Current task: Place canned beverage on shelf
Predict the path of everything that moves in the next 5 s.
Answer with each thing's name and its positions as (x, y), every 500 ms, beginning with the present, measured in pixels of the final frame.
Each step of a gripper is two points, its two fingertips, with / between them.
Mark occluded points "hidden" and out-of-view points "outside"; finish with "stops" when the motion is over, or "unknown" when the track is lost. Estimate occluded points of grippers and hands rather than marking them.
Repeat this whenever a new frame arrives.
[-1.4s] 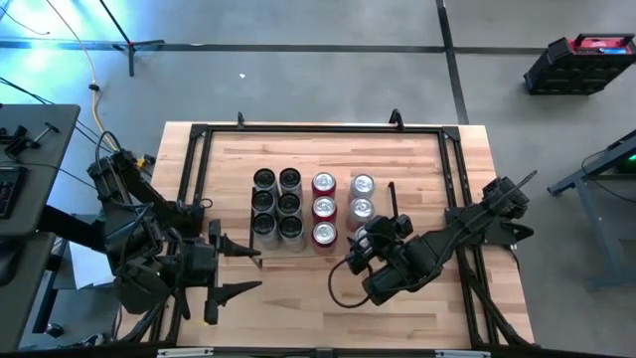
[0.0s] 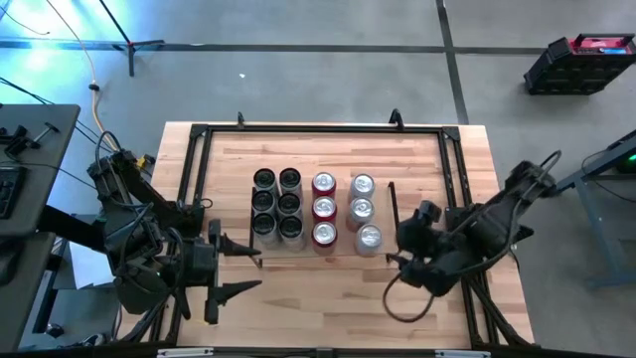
robot's left gripper: (262, 254)/(263, 282) (263, 251)/(264, 278) (263, 252)/(264, 279) (263, 251)/(264, 279) (263, 249)/(265, 276) (262, 219)/(267, 245) (254, 204)/(259, 230) (242, 166)/(250, 190) (244, 169)/(254, 196) (260, 191)/(270, 218) (259, 198)/(269, 225)
robot's right gripper: (388, 252)/(397, 225) (374, 258)/(381, 232) (364, 249)/(374, 225) (361, 243)/(372, 220) (357, 217)/(369, 192) (344, 204)/(352, 179) (349, 192)/(351, 164) (354, 184)/(355, 157) (362, 206)/(360, 179) (361, 204)/(363, 177) (360, 209)/(362, 182)

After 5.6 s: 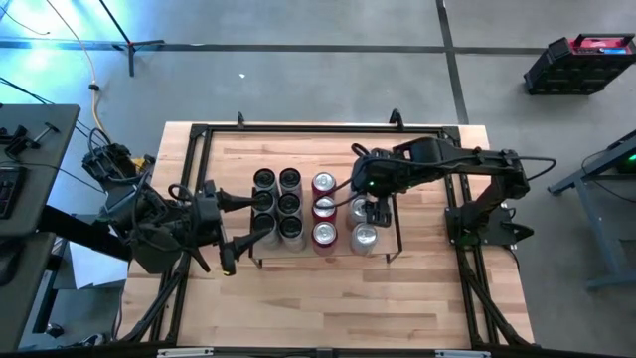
robot's left gripper: (260, 201)/(269, 230) (259, 206)/(267, 236) (259, 208)/(267, 239) (258, 210)/(265, 241) (257, 214)/(263, 245) (248, 217)/(251, 251) (236, 216)/(236, 253) (245, 204)/(248, 241) (253, 197)/(260, 232) (252, 203)/(258, 238) (250, 209)/(255, 243)
robot's right gripper: (363, 206)/(365, 185) (368, 204)/(370, 183) (363, 205)/(366, 184) (359, 204)/(361, 183) (360, 208)/(362, 188) (358, 204)/(362, 184) (372, 254)/(376, 231) (368, 258)/(370, 234) (365, 240)/(366, 218) (362, 226)/(366, 204) (363, 230)/(365, 208)

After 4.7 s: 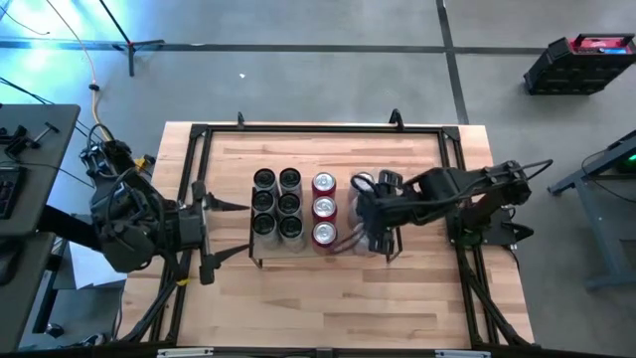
robot's left gripper: (251, 208)/(255, 243) (250, 210)/(254, 245) (250, 210)/(254, 245) (250, 210)/(254, 245) (240, 195)/(243, 231) (237, 193)/(238, 228) (237, 192)/(238, 227) (234, 185)/(235, 221) (239, 198)/(241, 232) (233, 202)/(232, 224) (231, 197)/(233, 210)
robot's right gripper: (363, 226)/(367, 204) (361, 233)/(362, 211) (364, 227)/(366, 205) (363, 225)/(367, 202) (375, 249)/(377, 226) (390, 269)/(393, 247) (380, 258)/(390, 239) (369, 256)/(382, 241) (391, 258)/(399, 241) (406, 218)/(406, 197) (398, 202)/(396, 185)

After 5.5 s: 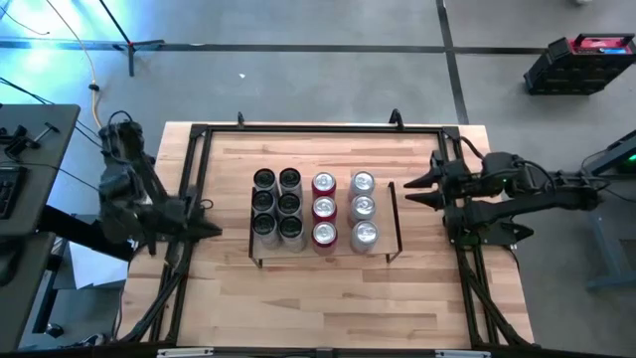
robot's left gripper: (223, 232)/(222, 234) (213, 231)/(213, 231) (229, 237)/(229, 237) (242, 214)/(242, 214) (246, 212)/(246, 212) (246, 211)/(246, 211) (247, 210)/(247, 210) (248, 211)/(248, 211) stops
robot's right gripper: (404, 195)/(402, 187) (405, 194)/(405, 194) (402, 187)/(402, 187) (385, 168)/(385, 168) (391, 166)/(391, 166) (397, 181)/(397, 181) (394, 199)/(394, 199) (394, 204)/(394, 204) stops

